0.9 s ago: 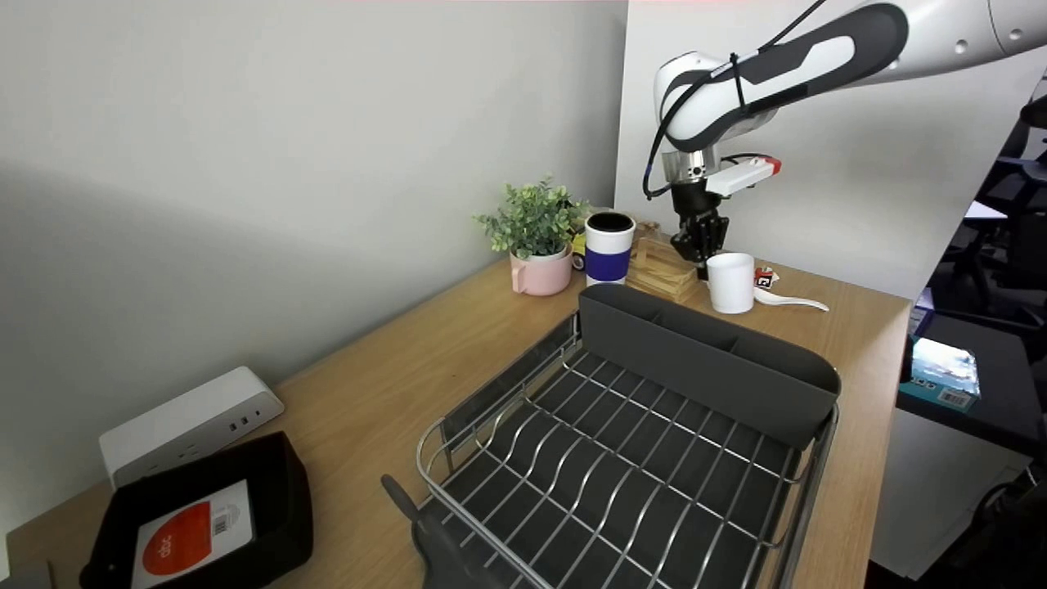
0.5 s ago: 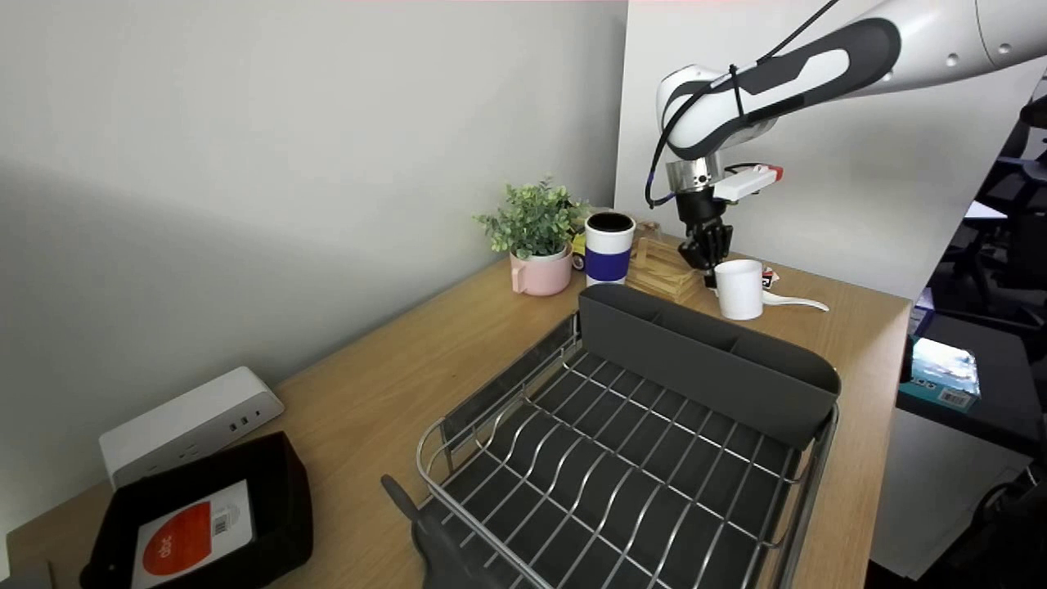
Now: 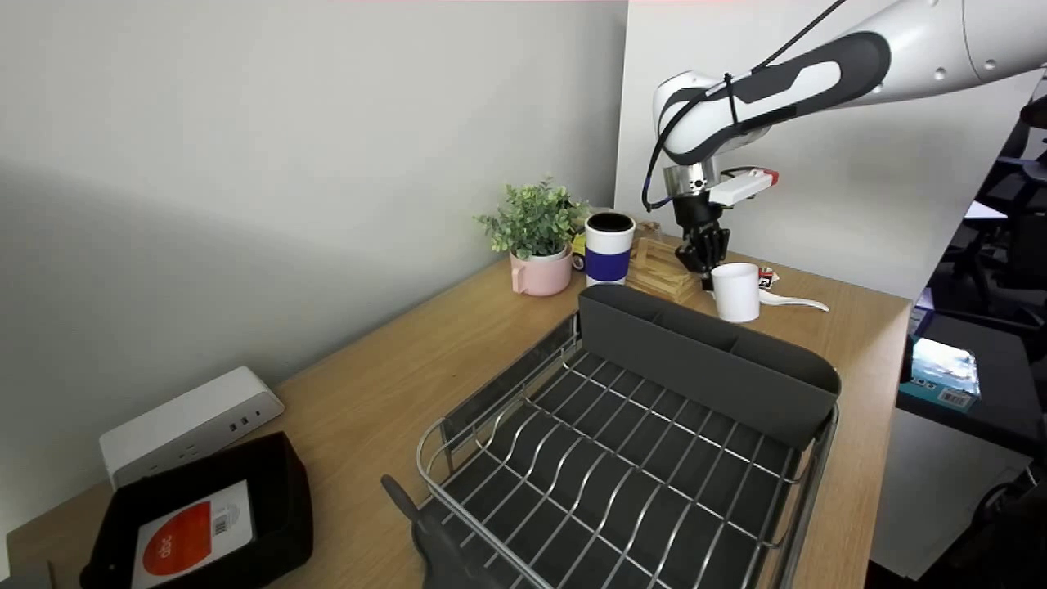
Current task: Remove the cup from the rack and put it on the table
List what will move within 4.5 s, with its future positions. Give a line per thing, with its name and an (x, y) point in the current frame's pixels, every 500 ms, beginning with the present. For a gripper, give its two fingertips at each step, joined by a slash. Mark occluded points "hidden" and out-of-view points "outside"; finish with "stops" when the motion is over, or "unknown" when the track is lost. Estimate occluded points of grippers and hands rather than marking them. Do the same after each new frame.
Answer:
gripper: (714, 288)/(711, 290) (707, 283)/(705, 284) (706, 281)/(703, 283) (706, 281)/(703, 283) (706, 281)/(703, 283) (707, 281)/(702, 284) (714, 273)/(694, 286) (716, 260)/(687, 277) (716, 241)/(684, 256) (716, 242)/(684, 257)

